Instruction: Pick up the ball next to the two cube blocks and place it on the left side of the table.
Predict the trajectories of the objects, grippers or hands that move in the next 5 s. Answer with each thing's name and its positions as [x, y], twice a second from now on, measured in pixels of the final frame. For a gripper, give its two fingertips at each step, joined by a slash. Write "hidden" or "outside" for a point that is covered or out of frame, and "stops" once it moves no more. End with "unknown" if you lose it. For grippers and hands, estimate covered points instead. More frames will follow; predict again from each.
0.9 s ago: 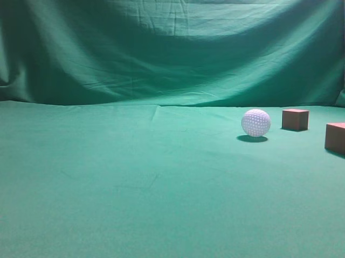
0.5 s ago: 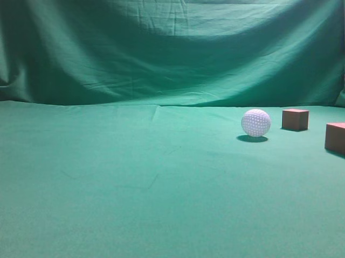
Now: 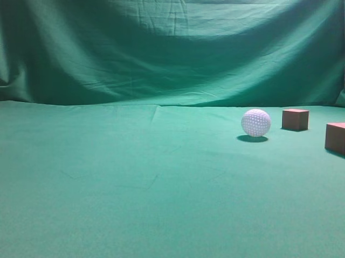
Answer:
white dimpled ball: [256, 123] [256, 123] [256, 123] [256, 123] [252, 118] [241, 103] [229, 88] [152, 96] [53, 111] [6, 118] [6, 118]
robot's right gripper: outside outside outside outside [281, 72]/[294, 73] [230, 117]/[261, 123] [226, 114]/[242, 117] [106, 32]/[123, 37] outside/[20, 101] outside/[16, 118] [10, 18]/[33, 23]

